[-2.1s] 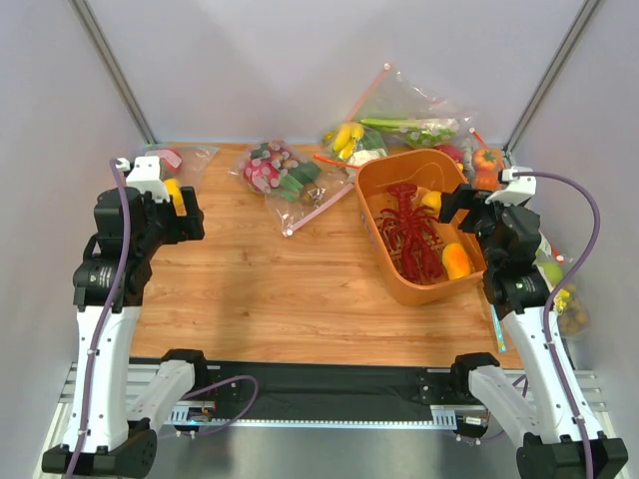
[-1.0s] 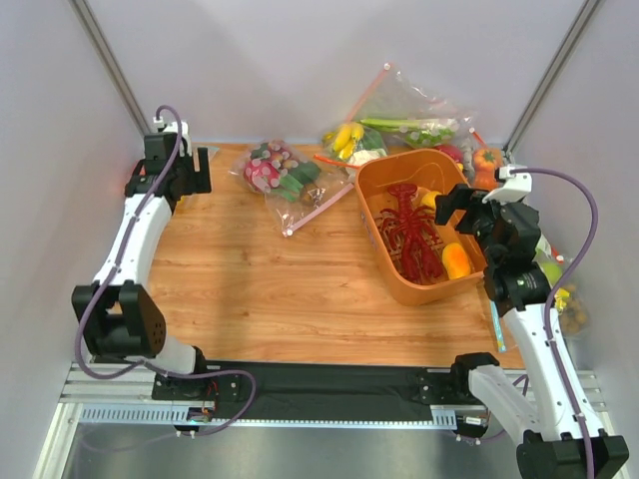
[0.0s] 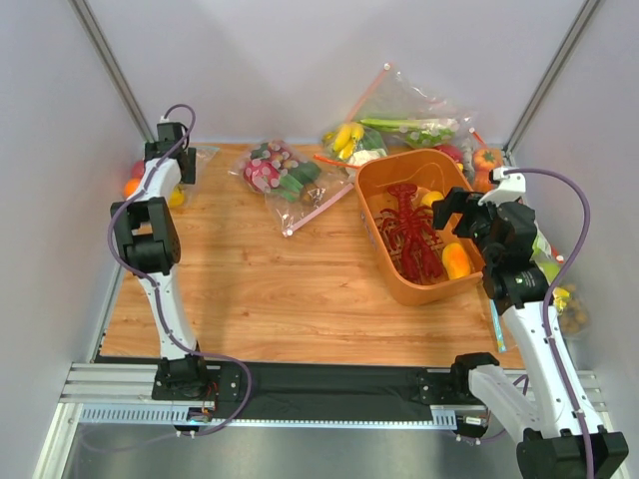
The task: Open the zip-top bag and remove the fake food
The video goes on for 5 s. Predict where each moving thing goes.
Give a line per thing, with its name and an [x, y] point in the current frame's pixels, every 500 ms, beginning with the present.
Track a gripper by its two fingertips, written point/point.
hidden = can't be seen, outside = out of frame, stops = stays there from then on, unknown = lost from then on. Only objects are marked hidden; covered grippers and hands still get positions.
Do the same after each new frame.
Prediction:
clear zip-top bag with blue seal: [168, 177] [168, 177] [178, 190] [200, 228] [225, 257] [240, 272] [246, 276] [249, 282] [256, 287] [266, 292] [276, 300]
bright red apple: hidden hidden [184, 176] [211, 217] [236, 244] [253, 258] [258, 260] [259, 263] [259, 265] [264, 272] [277, 287]
yellow bell pepper: [172, 195] [170, 196] [170, 210] [190, 251] [227, 281] [242, 297] [250, 299] [257, 300] [268, 304] [281, 317] [295, 326]
orange fruit: [136, 190] [135, 190] hidden [165, 244] [197, 281] [213, 298] [222, 304] [230, 312] [240, 319] [249, 322] [258, 327]
dark red apple: [144, 171] [143, 171] hidden hidden hidden hidden hidden hidden hidden [246, 293] [252, 298]
robot's left gripper: [153, 178]/[181, 180] [167, 177]/[174, 178] [180, 195]/[180, 195] [188, 231]/[188, 231] [227, 258]/[227, 258] [237, 277]/[237, 277] [241, 269]/[241, 269] [243, 272]/[243, 272] [252, 280]/[252, 280] [233, 259]/[256, 260] [243, 234]/[267, 239]
robot's right gripper: [435, 202]/[472, 206] [436, 203]/[475, 206] [437, 204]/[475, 206] [422, 207]/[457, 207] [369, 215]/[399, 207] [311, 254]/[337, 247] [288, 260]/[316, 261] [274, 249]/[301, 252] [275, 243]/[275, 243] [274, 244]/[275, 244] [292, 264]/[292, 264]

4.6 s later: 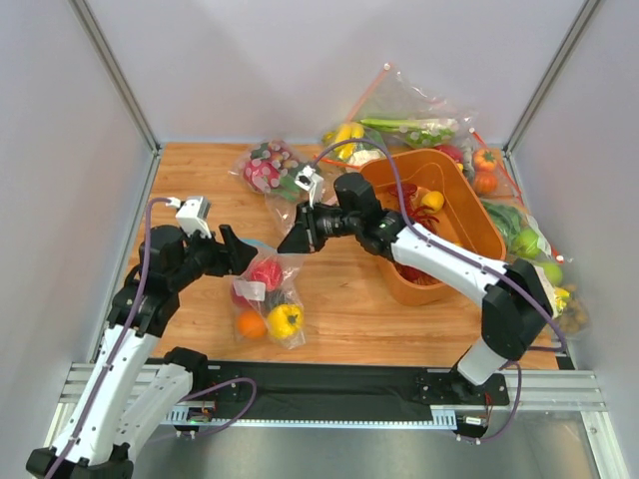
clear zip-top bag with blue seal: [269, 293] [278, 303] [288, 307] [298, 302] [305, 299] [302, 302] [300, 306] [303, 307] [306, 304] [312, 301] [317, 297]
bright red apple: [266, 273] [282, 293] [298, 304] [315, 301] [324, 299] [324, 302] [321, 300] [320, 301] [323, 304] [329, 301] [336, 299]
yellow bell pepper: [285, 320] [299, 328] [313, 328] [327, 318] [337, 313] [336, 314] [328, 316] [325, 319] [328, 322] [331, 322] [337, 322]
orange fruit: [252, 323] [261, 329] [272, 332] [286, 329] [296, 328] [296, 332] [289, 333] [280, 325] [282, 325] [285, 325] [290, 323]
dark red apple: [246, 293] [254, 300] [263, 305] [272, 306] [281, 306] [281, 311] [277, 313] [276, 306] [279, 304] [284, 301] [287, 298]
robot's left gripper: [232, 247]/[256, 248] [249, 232]/[271, 242] [268, 244]/[282, 262] [278, 255]/[287, 274] [282, 261]/[293, 280] [291, 279]/[291, 279] [290, 284]/[290, 284] [300, 283]/[300, 283] [292, 264]/[300, 277] [258, 255]/[277, 268] [275, 258]/[287, 268]
robot's right gripper: [278, 248]/[278, 248] [297, 268]/[297, 268] [304, 270]/[304, 270] [314, 261]/[314, 261] [321, 261]/[321, 261] [325, 264]/[325, 261] [319, 264]/[325, 239] [302, 291]/[307, 266] [306, 290]/[306, 289] [314, 283]/[314, 283] [314, 281]/[314, 281]

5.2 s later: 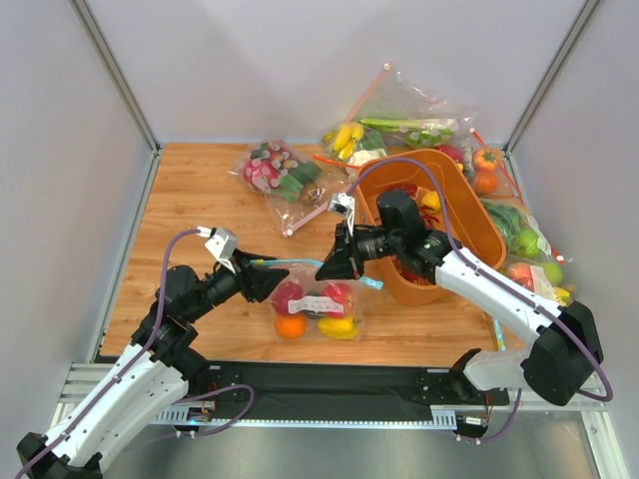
clear zip-top bag with blue seal: [318, 297] [319, 296] [324, 295] [326, 297] [323, 299] [327, 303] stops
dark red apple: [287, 298] [291, 298] [297, 299] [298, 302] [297, 307] stops
robot's left gripper: [277, 259]/[289, 270] [290, 275]/[290, 275] [300, 277]/[300, 277] [298, 284]/[302, 291] [297, 289]/[298, 291] [300, 295]/[300, 295] [300, 297]/[300, 297] [300, 297]/[300, 297] [300, 297]/[300, 297] [300, 297]/[300, 297] [296, 291]/[296, 291]
robot's right gripper: [315, 276]/[315, 275] [316, 273]/[316, 273] [314, 273]/[317, 256] [298, 279]/[298, 279] [298, 276]/[298, 276] [293, 278]/[295, 265] [288, 280]/[289, 267] [286, 277]/[287, 270] stops

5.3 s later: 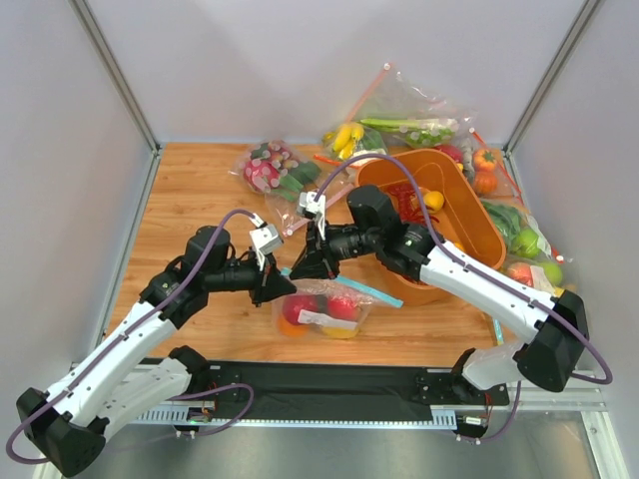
clear zip-top bag with blue seal: [326, 304] [321, 300] [311, 295] [298, 286] [291, 275] [293, 271] [301, 273] [308, 276] [307, 276] [305, 269] [306, 268]
bright red apple: [342, 308] [337, 302] [326, 306] [314, 300] [307, 286] [309, 283] [318, 284] stops
yellow bell pepper: [339, 324] [332, 322] [319, 322] [308, 319] [301, 307] [307, 302] [309, 303] [312, 304] stops
orange fruit: [292, 322] [285, 317] [274, 303] [265, 294] [259, 287] [264, 283] [267, 285] [270, 285] [270, 284] [274, 276] [276, 280]
dark red apple: [299, 308] [294, 302] [285, 293] [275, 282] [266, 270] [268, 266] [275, 268] [280, 270] [280, 269] [283, 261] [283, 263]
robot's left gripper: [296, 289]/[296, 289] [298, 280]/[298, 280] [290, 268]/[290, 268] [278, 257]/[278, 257] [257, 243]/[257, 243] [252, 240]/[252, 240] [268, 247]/[268, 247] [273, 250]/[273, 250] [273, 250]/[273, 250] [272, 228]/[275, 230] [262, 244]/[271, 248]
robot's right gripper: [290, 274]/[290, 273] [298, 268]/[298, 267] [312, 265]/[312, 264] [320, 267]/[321, 266] [331, 271]/[332, 270] [344, 276]/[344, 275] [327, 255]/[338, 233] [303, 246]/[314, 227] [301, 252]/[311, 234] [299, 244]/[299, 244] [300, 231]/[300, 231]

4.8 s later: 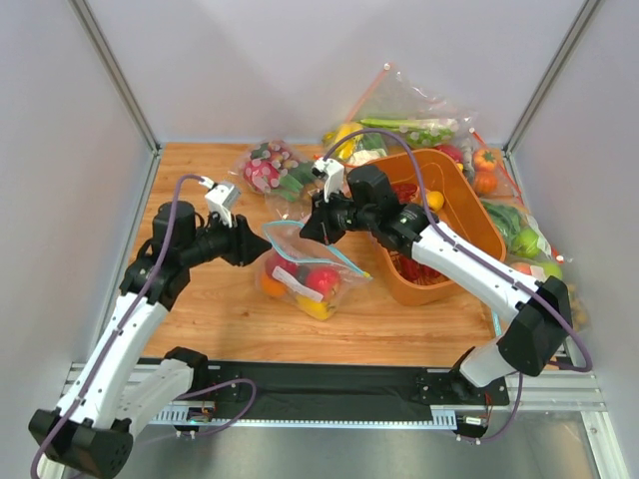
clear zip-top bag with blue seal: [308, 269] [303, 264] [302, 264] [302, 264] [301, 265] [285, 257] [291, 262] [291, 261] [291, 261] [290, 265] [289, 271]
bright red apple: [321, 282] [318, 285] [317, 285] [316, 285] [315, 285] [295, 277] stops
yellow bell pepper: [316, 304] [316, 307] [316, 307] [316, 307] [316, 307] [282, 291] [272, 289] [272, 289] [272, 289] [270, 290] [266, 292]
orange fruit: [274, 282] [281, 273] [282, 271] [282, 269] [282, 268] [252, 256] [257, 256] [258, 256] [257, 256] [256, 258] [254, 261]
dark red apple: [282, 265] [287, 256] [288, 256] [288, 255] [286, 256] [267, 246] [272, 245] [274, 244] [274, 244] [274, 247] [274, 251]
robot's left gripper: [262, 239]/[271, 244] [268, 257]/[278, 258] [272, 240]/[284, 240] [275, 232]/[288, 230] [283, 232]/[283, 232] [271, 228]/[271, 228] [273, 249]/[273, 249] [279, 246]/[279, 246] [281, 244]/[281, 244] [282, 255]/[282, 255] [281, 263]/[281, 263]
robot's right gripper: [301, 233]/[301, 233] [300, 229]/[300, 229] [295, 233]/[296, 232] [293, 236]/[294, 236] [294, 237]/[294, 237] [295, 226]/[295, 226] [322, 228]/[322, 228] [322, 228]/[339, 223] [301, 239]/[316, 231] [294, 268]/[308, 260] [289, 285]/[309, 273]

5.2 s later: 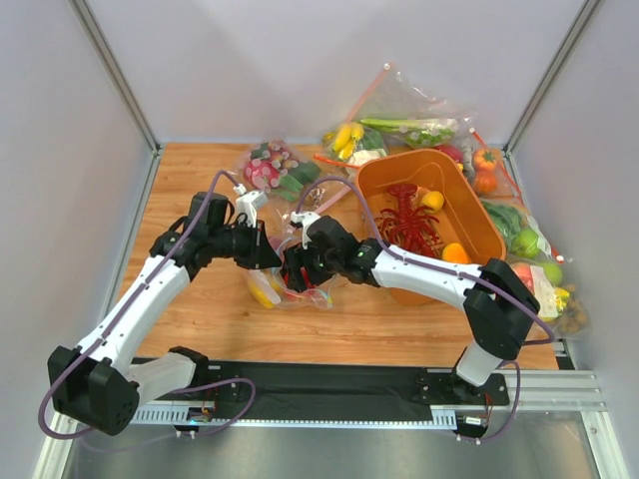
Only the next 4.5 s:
bright red apple: [299, 277] [298, 278] [296, 278] [297, 277] [298, 272] [314, 248] [381, 212] [424, 219] [411, 251] [403, 263]
robot's right gripper: [289, 284]/[309, 272] [286, 288]/[310, 276] [280, 288]/[305, 278] [280, 287]/[304, 277] [288, 273]/[312, 263] [294, 255]/[318, 246] [376, 199]/[404, 198] [418, 206]/[447, 210] [422, 207]/[456, 210] [374, 222]/[397, 215]

